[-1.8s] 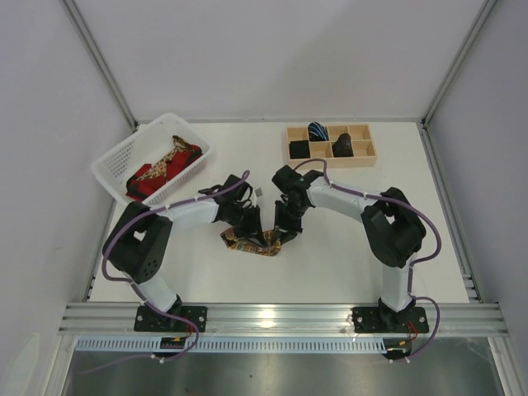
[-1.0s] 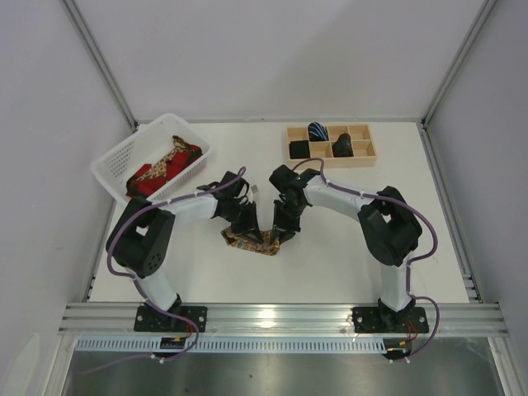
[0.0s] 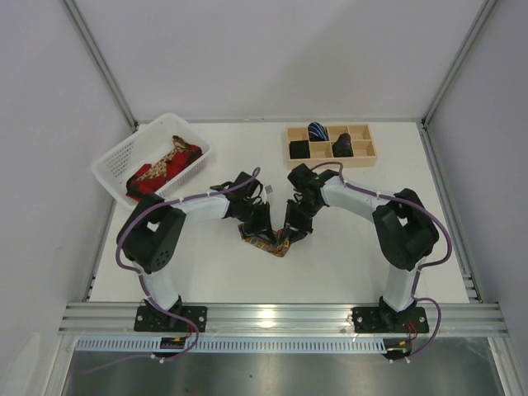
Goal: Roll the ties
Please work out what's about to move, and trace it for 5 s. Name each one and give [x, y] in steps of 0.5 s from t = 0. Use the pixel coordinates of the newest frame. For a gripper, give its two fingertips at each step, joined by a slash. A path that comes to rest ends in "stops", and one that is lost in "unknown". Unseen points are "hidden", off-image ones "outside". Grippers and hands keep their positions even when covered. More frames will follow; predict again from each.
multicoloured patterned tie: [266, 242] [267, 244] [268, 244] [271, 242] [274, 240] [273, 234] [272, 226] stops
robot's left gripper: [274, 242]/[275, 242] [272, 238]/[272, 238] [277, 243]/[277, 243] [277, 242]/[278, 242] [254, 233]/[255, 233] [243, 227]/[244, 227] [247, 228]/[248, 228] [251, 238]/[252, 238] [259, 243]/[259, 243] [266, 237]/[266, 237] [262, 242]/[262, 242]
robot's right gripper: [281, 243]/[285, 245] [289, 248]/[293, 250] [287, 244]/[290, 246] [275, 241]/[280, 243] [276, 239]/[280, 240] [259, 232]/[276, 237] [254, 220]/[268, 227] [275, 193]/[289, 197] [307, 210]/[307, 210] [286, 218]/[286, 218] [292, 214]/[292, 214]

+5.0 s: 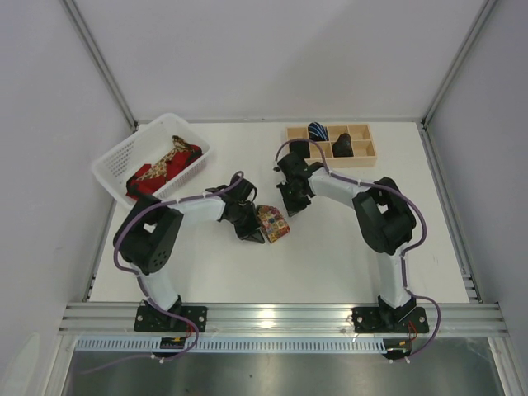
multicoloured patterned tie: [273, 223] [272, 223] [271, 225] [268, 234] [262, 242] [261, 243] [261, 243] [259, 243] [258, 243] stops
robot's left gripper: [263, 241]/[263, 241] [251, 210]/[251, 210] [263, 201]/[263, 201] [258, 214]/[258, 214] [240, 237]/[243, 236] [261, 235]/[265, 234] [261, 238]/[265, 237] [254, 241]/[257, 240] stops
robot's right gripper: [290, 215]/[290, 215] [307, 217]/[307, 217] [306, 226]/[306, 226] [301, 229]/[302, 229] [293, 235]/[303, 237] [279, 239]/[296, 249] [274, 240]/[288, 250] [271, 243]/[283, 252] [263, 242]/[275, 249] [257, 242]/[268, 247] [256, 241]/[262, 243]

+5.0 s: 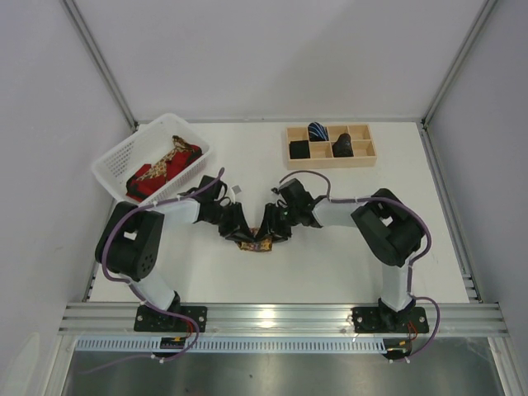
multicoloured patterned tie: [256, 240] [283, 186] [318, 161] [338, 145] [357, 131] [360, 144] [365, 149] [363, 149] [362, 162] [362, 174] [362, 185]
wooden compartment box: [331, 146] [331, 146] [331, 146] [331, 146] [331, 146] [331, 146] [331, 146] [331, 146] [331, 153] [332, 163] [332, 172]
robot's left gripper: [251, 240]/[254, 239] [244, 223]/[249, 222] [243, 236]/[248, 235] stops
robot's right gripper: [256, 240]/[262, 242] [281, 188]/[288, 188] [316, 161]/[323, 161] [347, 145]/[355, 145] [366, 128]/[373, 131] [358, 146]/[362, 152] [368, 149]/[371, 157] [365, 146]/[366, 154] [363, 164]/[364, 172] [362, 187]/[363, 195] [364, 187]/[363, 194]

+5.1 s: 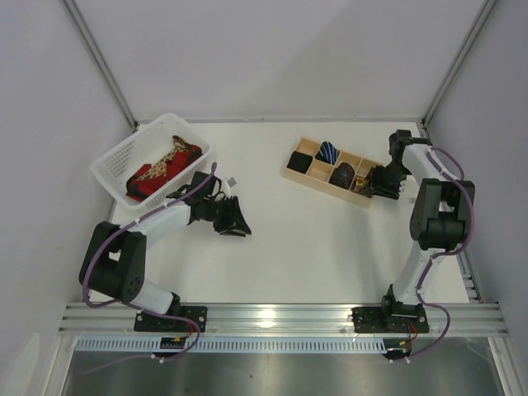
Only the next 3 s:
robot's right gripper: [364, 187]/[363, 194] [364, 182]/[363, 189] [363, 182]/[362, 189] [363, 179]/[361, 188] [364, 175]/[360, 190] [366, 172]/[363, 191] [376, 136]/[385, 163]

